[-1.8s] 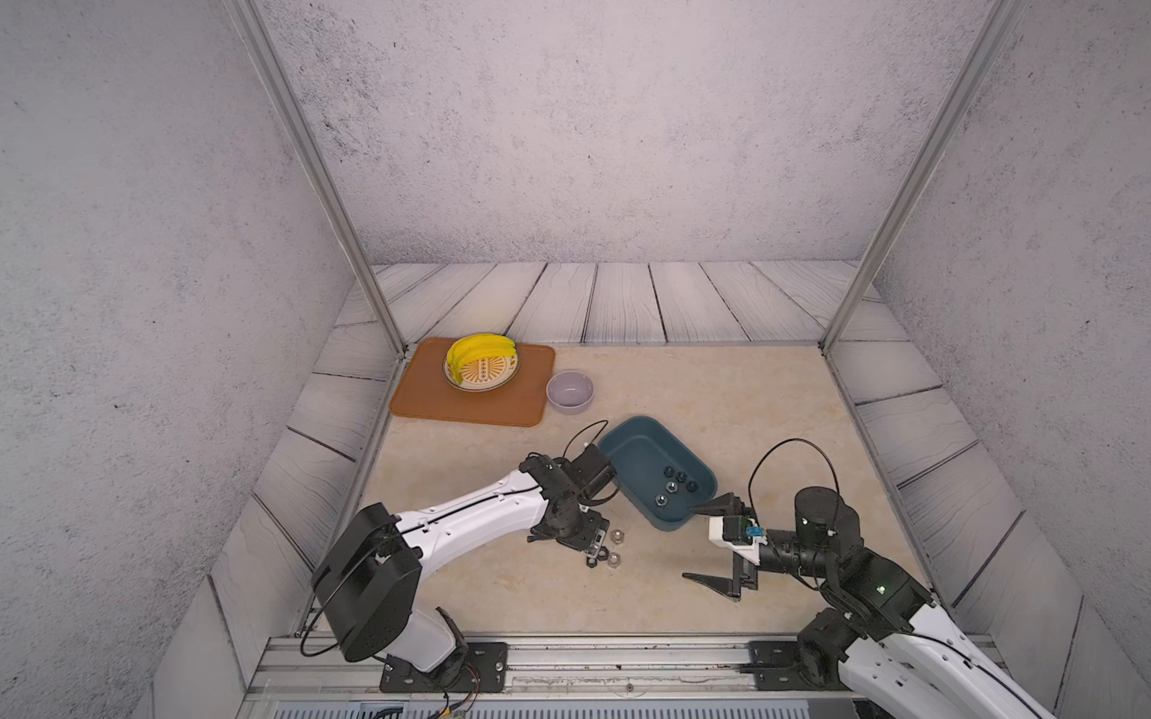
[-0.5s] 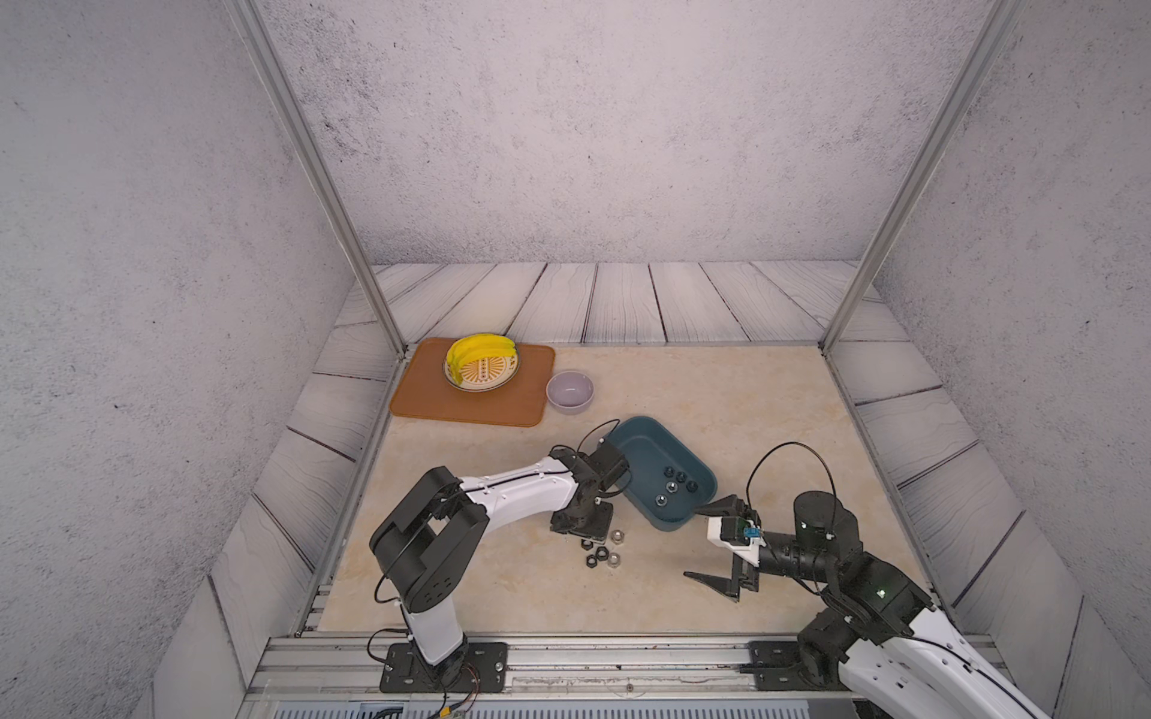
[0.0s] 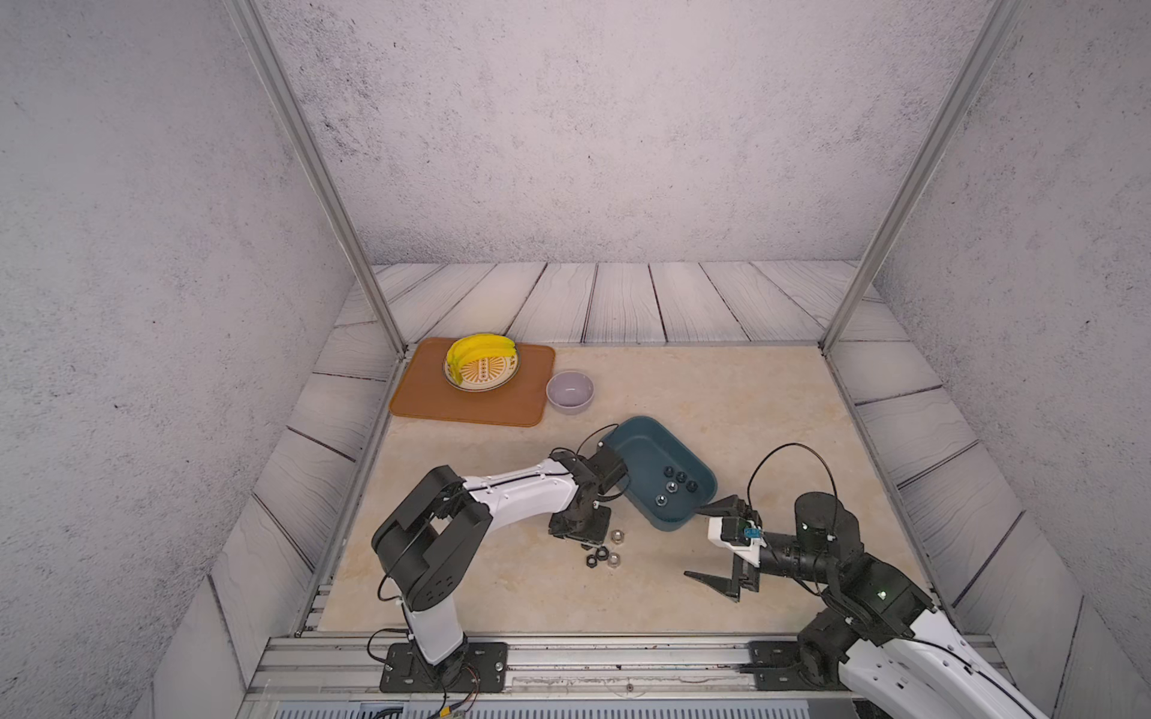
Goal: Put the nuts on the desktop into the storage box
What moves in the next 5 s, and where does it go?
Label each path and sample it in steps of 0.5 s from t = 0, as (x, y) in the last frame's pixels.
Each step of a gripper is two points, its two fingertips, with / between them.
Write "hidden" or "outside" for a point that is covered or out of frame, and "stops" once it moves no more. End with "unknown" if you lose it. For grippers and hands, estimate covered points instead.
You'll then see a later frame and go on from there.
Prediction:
black nut: (586, 545) (586, 545) hidden hidden (624, 509) (627, 510) (633, 511) (638, 512) (641, 502) (643, 491) (646, 480)
robot's left gripper: (574, 536)/(596, 542) (575, 542)/(592, 546) (579, 544)/(592, 547) (593, 520)/(605, 521) (612, 511)/(619, 509) (627, 502)/(632, 500) (635, 511)/(640, 509) (636, 511)/(641, 509) (636, 510)/(641, 509) (636, 509)/(641, 507) (613, 514)/(638, 511)
robot's right gripper: (685, 573)/(692, 512) (685, 573)/(693, 512) (686, 536)/(709, 487) (687, 515)/(709, 475) (686, 516)/(698, 472) (657, 534)/(664, 479) (638, 536)/(640, 490) (636, 526)/(637, 502) (633, 522)/(634, 500) (633, 517)/(634, 501) (639, 486)/(645, 475)

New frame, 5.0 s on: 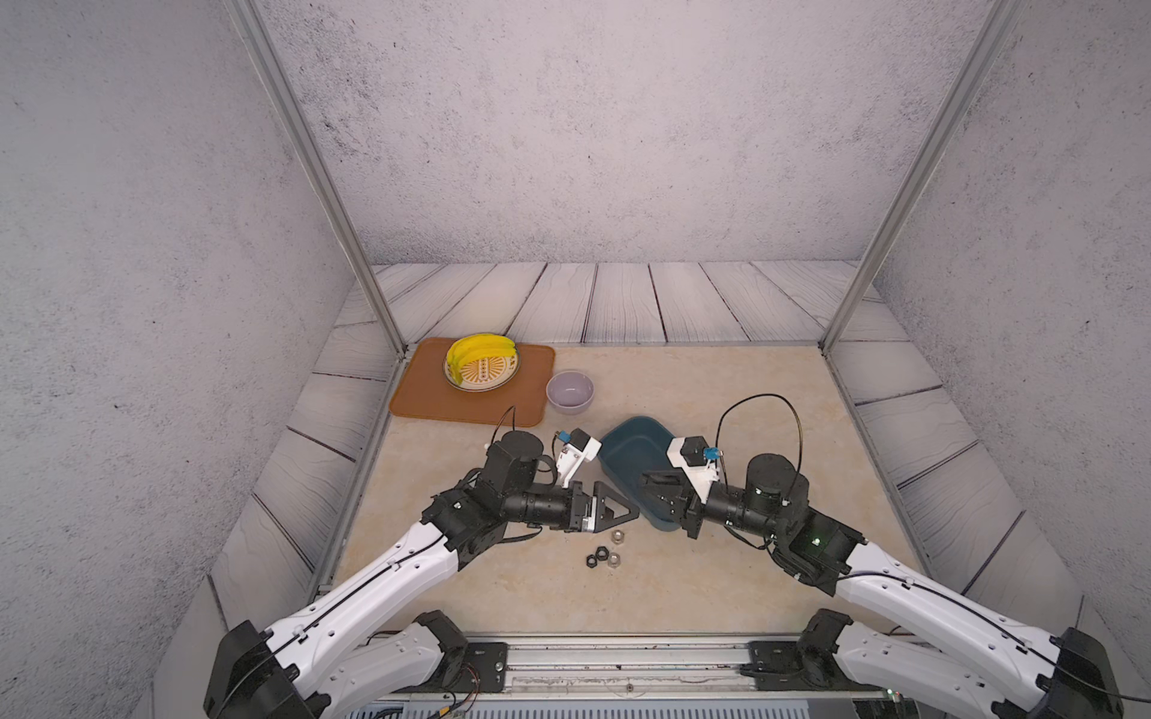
robot's left gripper: (613, 514)/(638, 511) (576, 530)/(615, 530) (572, 537)/(612, 537) (558, 545)/(602, 546) (553, 547)/(598, 549) (551, 543)/(596, 545) (548, 544)/(593, 547) (549, 538)/(595, 546) (553, 522)/(599, 538) (558, 530)/(600, 552) (567, 543)/(602, 564)
robot's right gripper: (639, 486)/(645, 475) (649, 470)/(659, 463) (654, 472)/(664, 466) (657, 475)/(667, 469) (657, 484)/(666, 479) (656, 483)/(666, 478) (654, 485)/(669, 476) (656, 453)/(680, 444) (661, 460)/(700, 434) (666, 534)/(681, 472) (679, 592)/(671, 522)

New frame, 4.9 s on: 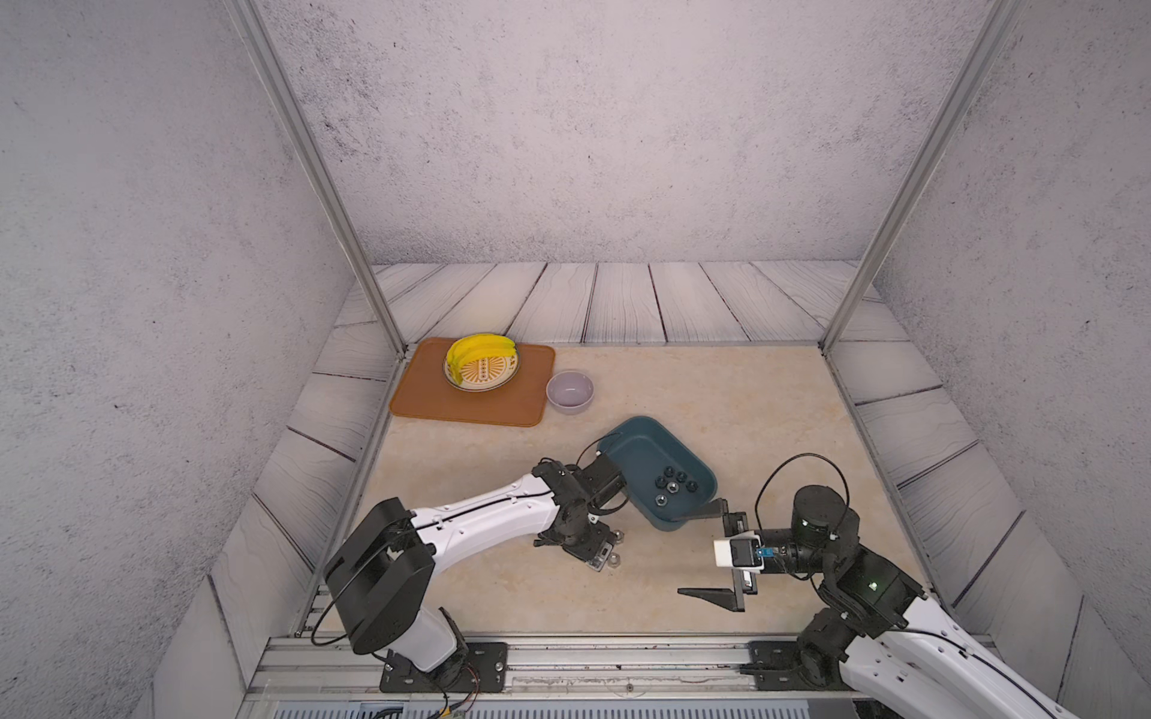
black nut: hidden hidden hidden hidden hidden (624, 532) (637, 524) (638, 523) (637, 523) (638, 507) hidden
robot's left gripper: (565, 540)/(601, 560) (577, 553)/(602, 570) (585, 559)/(598, 568) (587, 561)/(598, 568) (596, 546)/(607, 550) (622, 531)/(630, 532) (636, 521)/(641, 520) (634, 524)/(639, 523) (636, 521)/(640, 521) (624, 524)/(645, 521) (593, 522)/(626, 520)
robot's right gripper: (678, 589)/(671, 519) (675, 585)/(671, 518) (674, 577)/(674, 512) (671, 555)/(683, 497) (691, 470)/(734, 452) (664, 539)/(676, 494) (646, 560)/(646, 510) (632, 542)/(634, 512) (636, 529)/(637, 513) (636, 515)/(639, 503) (643, 485)/(651, 478)

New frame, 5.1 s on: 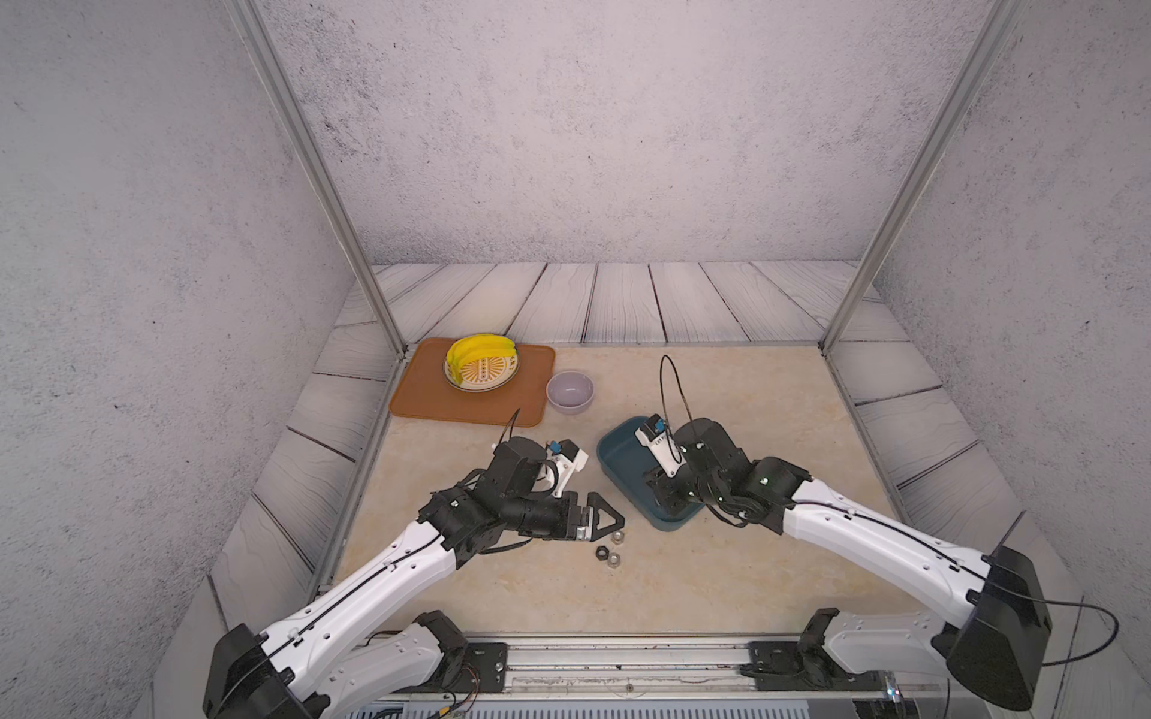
robot's left gripper: (588, 523)/(623, 521) (567, 526)/(608, 529) (564, 529)/(607, 532) (564, 532)/(607, 535) (564, 533)/(607, 536) (558, 527)/(602, 531) (552, 526)/(597, 530) (549, 516)/(595, 522) (552, 520)/(598, 530) (566, 525)/(606, 540) (585, 527)/(618, 542)
robot's right gripper: (646, 480)/(654, 473) (653, 472)/(661, 466) (651, 478)/(660, 473) (642, 483)/(650, 478) (648, 485)/(656, 480) (646, 485)/(661, 476) (646, 466)/(664, 457) (651, 478)/(674, 456) (668, 528)/(683, 468) (676, 573)/(675, 503) (678, 571)/(680, 501)

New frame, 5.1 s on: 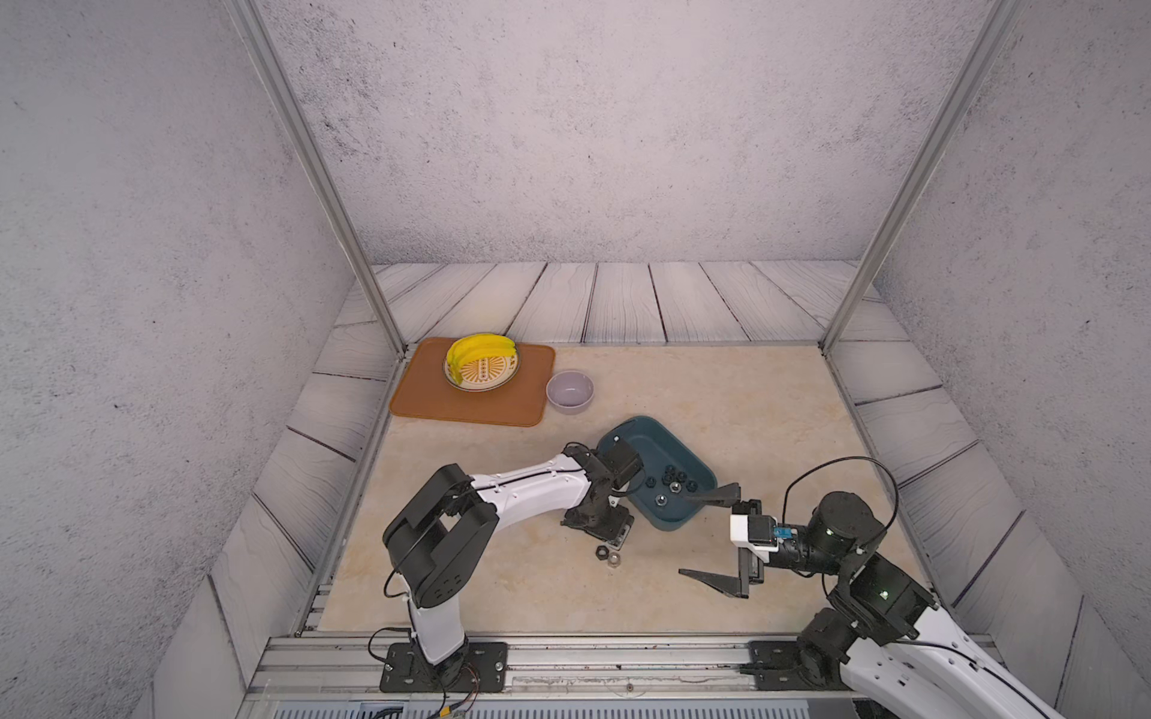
silver nut: hidden hidden hidden hidden hidden (637, 514) (649, 498) stops
robot's left gripper: (589, 529)/(620, 544) (602, 532)/(628, 547) (611, 534)/(628, 544) (610, 534)/(622, 542) (609, 524)/(621, 530) (628, 509)/(638, 512) (643, 495)/(650, 496) (648, 491)/(654, 491) stops
robot's right gripper: (679, 569)/(681, 499) (679, 565)/(685, 496) (680, 564)/(685, 495) (679, 560)/(687, 492) (677, 543)/(693, 482) (674, 538)/(687, 479) (653, 533)/(660, 475) (648, 519)/(654, 477) (649, 515)/(654, 480) stops

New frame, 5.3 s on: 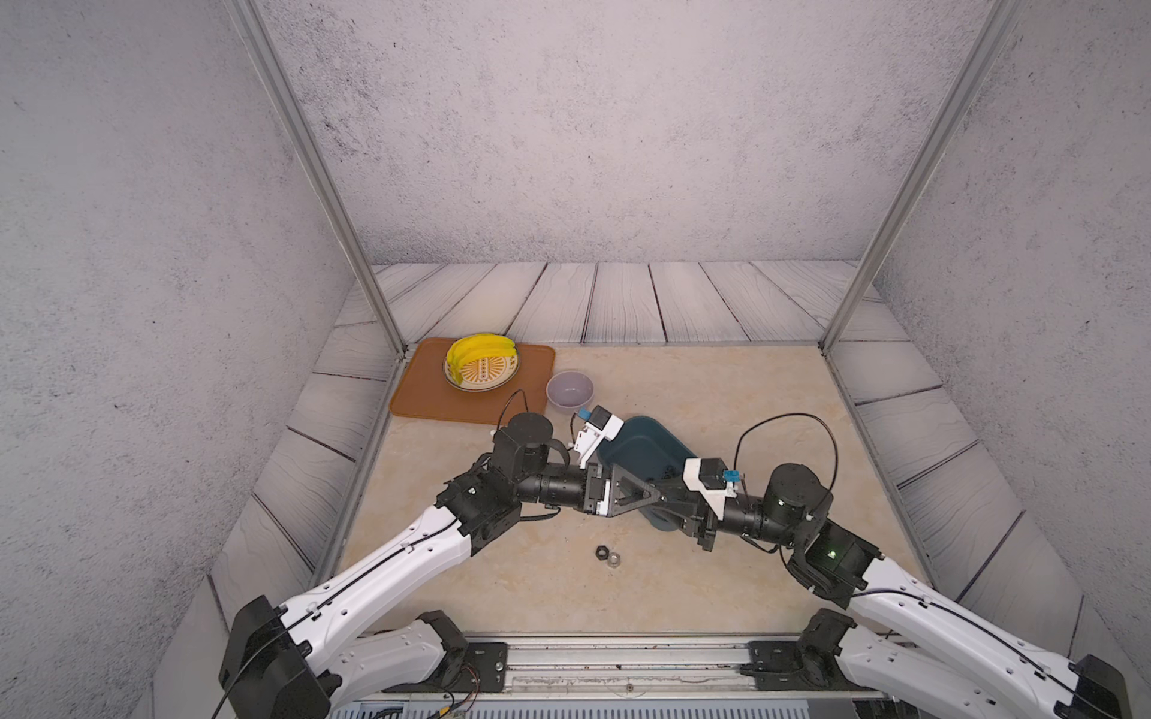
silver nut: (655, 494) (647, 476) hidden hidden hidden hidden hidden hidden (658, 469) stops
robot's left gripper: (641, 493)/(659, 494) (589, 501)/(630, 505) (560, 513)/(605, 521) (559, 520)/(604, 527) (559, 520)/(604, 527) (559, 520)/(603, 527) (559, 521)/(603, 528) (561, 522)/(605, 531) (564, 526)/(609, 539) (566, 530)/(608, 548) (580, 536)/(612, 553)
robot's right gripper: (646, 501)/(650, 485) (645, 486)/(654, 477) (665, 479)/(676, 473) (658, 471)/(668, 465) (653, 473)/(663, 468) (653, 475)/(663, 470) (655, 475)/(668, 468) (654, 455)/(681, 444) (663, 442)/(705, 419) (668, 480)/(700, 437) (683, 529)/(702, 468)

